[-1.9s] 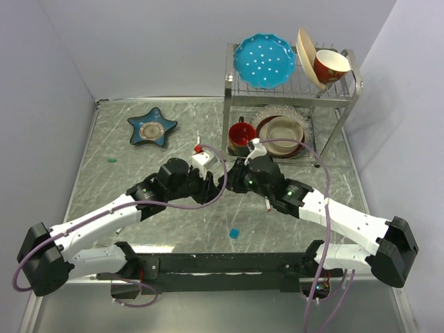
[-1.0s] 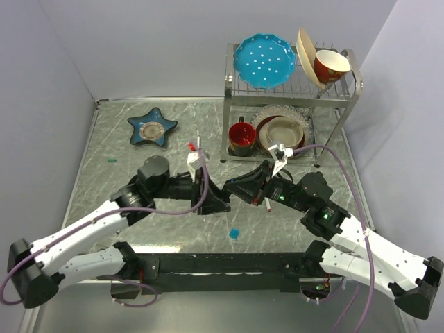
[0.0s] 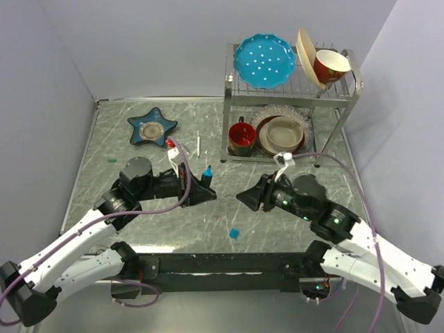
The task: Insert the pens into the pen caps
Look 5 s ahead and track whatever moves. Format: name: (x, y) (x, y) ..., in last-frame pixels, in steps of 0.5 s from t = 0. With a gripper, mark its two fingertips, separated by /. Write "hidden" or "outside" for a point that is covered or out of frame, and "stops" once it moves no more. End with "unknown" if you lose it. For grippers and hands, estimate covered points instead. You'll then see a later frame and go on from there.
black highlighter with blue tip: (205, 180) (198, 187) (189, 194) (188, 194) (187, 193) (187, 192) (194, 190) (198, 192) (198, 192) (198, 194) (197, 196)
blue pen cap: (234, 234) (234, 234) (234, 234) (234, 233) (234, 232) (233, 232) hidden hidden hidden hidden (198, 189)
robot's left gripper: (215, 194)/(216, 195) (205, 199)/(206, 201) (196, 203)/(197, 205) (195, 204)/(196, 207) (195, 204)/(196, 207) (195, 202)/(196, 205) (204, 203)/(205, 204) (206, 204)/(207, 206) stops
robot's right gripper: (236, 195)/(245, 192) (242, 218)/(254, 222) (232, 221)/(244, 229) (230, 228)/(242, 235) (231, 230)/(239, 235) (231, 229)/(238, 232) (224, 188)/(231, 190) (221, 159)/(228, 160) (207, 161)/(214, 162) (201, 167)/(208, 167) (197, 182)/(204, 182)

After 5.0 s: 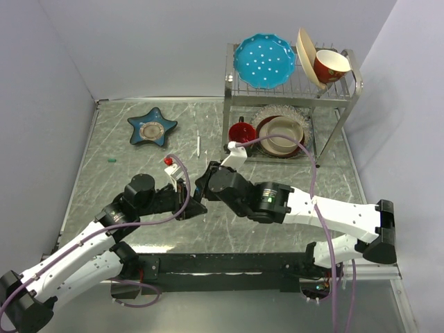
black highlighter with blue tip: (197, 196) (199, 192) (197, 198) (192, 207) (190, 209) (193, 213) (198, 209) (202, 207) (202, 207) (196, 209) (192, 211)
blue pen cap: (198, 189) (202, 181) (200, 187) (195, 197) (192, 200) (196, 202) (201, 198) (205, 196) (205, 196) (199, 198) (195, 200)
robot's left gripper: (205, 207)/(206, 208) (207, 204)/(209, 205) (207, 211)/(207, 213) (204, 221)/(203, 223) (203, 223)/(202, 226) (204, 223)/(204, 226) (210, 220)/(210, 222) (214, 217)/(213, 219) (210, 219)/(210, 221) (203, 221)/(202, 223) (199, 222)/(199, 224)
robot's right gripper: (198, 182)/(205, 182) (198, 193)/(210, 195) (195, 199)/(213, 190) (197, 196)/(209, 180) (189, 199)/(195, 189) (192, 197)/(194, 194) (197, 194)/(199, 192) (204, 189)/(207, 188) (203, 192)/(205, 191) (195, 197)/(197, 195) (188, 198)/(190, 196)

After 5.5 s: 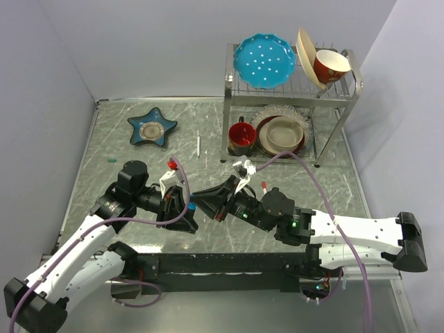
black highlighter with blue tip: (189, 214) (188, 212) (186, 209) (186, 203) (186, 195) (185, 195) (185, 198) (186, 198) (187, 204) (189, 205) (194, 202)
blue pen cap: (192, 204) (190, 201) (188, 198) (189, 191) (189, 184) (187, 184) (187, 188) (188, 189) (188, 194) (191, 195) (197, 191)
robot's left gripper: (197, 225)/(196, 227) (196, 228)/(195, 230) (196, 220)/(195, 223) (197, 211)/(196, 214) (197, 205)/(197, 208) (197, 203)/(196, 206) (198, 208)/(197, 211) (198, 211)/(197, 214) (199, 212)/(198, 215) (201, 212)/(200, 215) (203, 212)/(202, 214)
robot's right gripper: (187, 205)/(189, 202) (189, 210)/(191, 207) (186, 201)/(189, 199) (187, 191)/(190, 189) (179, 203)/(191, 190) (182, 201)/(196, 187) (187, 189)/(197, 175) (179, 195)/(186, 184) (181, 189)/(183, 185) (184, 189)/(185, 187) (190, 188)/(191, 185)

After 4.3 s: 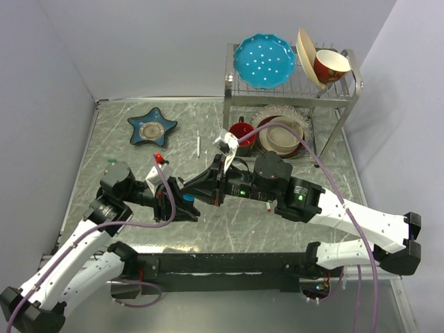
black highlighter with blue tip: (187, 206) (193, 203) (192, 201) (191, 200) (193, 197) (200, 176) (212, 186) (225, 199) stops
blue pen cap: (189, 196) (195, 192) (195, 190) (194, 190) (197, 187) (202, 165) (213, 175) (225, 188) stops
robot's left gripper: (199, 214)/(198, 217) (203, 211)/(202, 213) (201, 211)/(200, 214) (198, 212)/(197, 214) (201, 210)/(200, 212) (207, 188)/(208, 190) (222, 196)/(224, 196) (228, 209)/(232, 208) (211, 192)/(223, 189) (180, 145)/(190, 140) (190, 140)/(198, 138)
robot's right gripper: (182, 190)/(183, 189) (188, 187)/(190, 185) (188, 189)/(189, 186) (185, 189)/(187, 187) (188, 187)/(191, 185) (199, 209)/(213, 202) (232, 209)/(247, 205) (242, 208)/(257, 206) (244, 209)/(258, 206) (248, 209)/(260, 205) (247, 208)/(259, 204)

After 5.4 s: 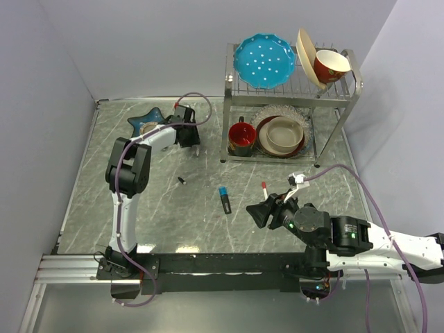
thin white pen: (197, 144) (197, 144) (194, 154) (199, 178) (205, 199) (198, 209) stops
robot's left gripper: (192, 145)/(199, 143) (193, 143)/(199, 142) (191, 158)/(194, 157) (197, 180)/(199, 179) (202, 199)/(203, 199) (191, 209)/(196, 205) (201, 170)/(212, 176) (203, 192)/(202, 204) (204, 196)/(201, 207) (202, 201)/(198, 211) (200, 205)/(199, 209)
robot's right gripper: (247, 207)/(259, 203) (246, 206)/(259, 202) (248, 205)/(260, 201) (249, 206)/(260, 202) (247, 207)/(258, 204) (245, 209)/(256, 205) (251, 207)/(261, 204) (265, 205)/(274, 202) (272, 202)/(282, 200) stops

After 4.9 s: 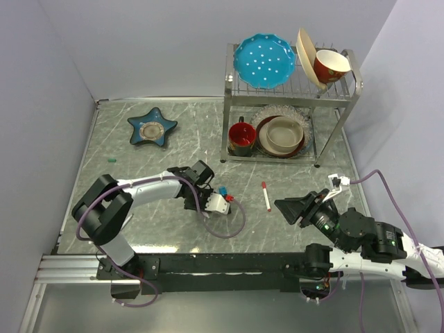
thin white pen: (198, 210) hidden (208, 208) (214, 193) (217, 180) (213, 179) (210, 181) (207, 187) (207, 189) (207, 187) (214, 186)
robot's left gripper: (200, 204)/(198, 210) (202, 209)/(202, 211) (202, 214)/(203, 216) (218, 191)/(220, 192) (218, 184)/(218, 185) (213, 185)/(213, 187) (213, 187)/(213, 188) (214, 180)/(214, 183) (213, 184)/(213, 185) (213, 180)/(215, 183) (180, 149)/(196, 146)
robot's right gripper: (275, 200)/(284, 198) (273, 200)/(282, 198) (266, 201)/(275, 200) (241, 209)/(251, 205) (217, 211)/(227, 203) (207, 202)/(215, 195) (210, 195)/(210, 195) (206, 203)/(207, 202) (206, 204)/(211, 200) (206, 201)/(206, 201) (217, 198)/(218, 197)

